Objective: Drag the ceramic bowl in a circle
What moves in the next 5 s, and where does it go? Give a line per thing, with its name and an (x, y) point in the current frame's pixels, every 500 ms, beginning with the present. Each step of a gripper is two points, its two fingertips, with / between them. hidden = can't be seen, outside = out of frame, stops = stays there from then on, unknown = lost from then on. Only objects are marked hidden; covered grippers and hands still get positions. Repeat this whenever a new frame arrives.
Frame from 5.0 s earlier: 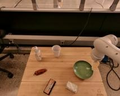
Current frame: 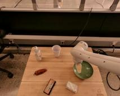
green ceramic bowl: (83, 70) (83, 70) (83, 70) (83, 70) (83, 70) (83, 70) (83, 70) (84, 71) (84, 71) (84, 72) (85, 72)
robot's right gripper: (79, 72)/(74, 58) (80, 72)/(75, 58) (77, 72)/(72, 59) (78, 73)/(72, 59) (79, 74)/(73, 59) (76, 72)/(71, 61) (78, 72)/(72, 59) (80, 69)/(74, 57) (83, 70)/(79, 58) (83, 69)/(81, 62) (83, 63)/(83, 62)

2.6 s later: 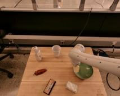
green ceramic bowl: (83, 70) (83, 70) (84, 71) (84, 71) (84, 72) (84, 72) (81, 72) (78, 71) (75, 71) (74, 69) (74, 68)
robot's right gripper: (77, 73)/(71, 61) (78, 71)/(72, 58) (81, 69)/(75, 57) (83, 70)/(79, 59) (83, 67)/(81, 62) (83, 62)/(83, 62) (77, 65)/(76, 64) (73, 63)/(72, 63) (71, 61)/(71, 61) (71, 60)/(71, 59) (71, 60)/(71, 59)

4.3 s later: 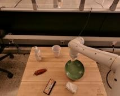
green ceramic bowl: (75, 70) (74, 69) (75, 66) (77, 63) (81, 66) (85, 69) (82, 71) (80, 67) (80, 63) (83, 64) (89, 68)
robot's right gripper: (72, 61)/(71, 60) (71, 60)/(71, 59) (72, 57)/(72, 57) (75, 53)/(74, 53) (83, 54)/(83, 53) (86, 60)/(86, 59) (80, 63)/(80, 62) (74, 59)/(74, 58) (76, 54)/(75, 53) (84, 54)/(84, 53) (89, 60)/(89, 59)

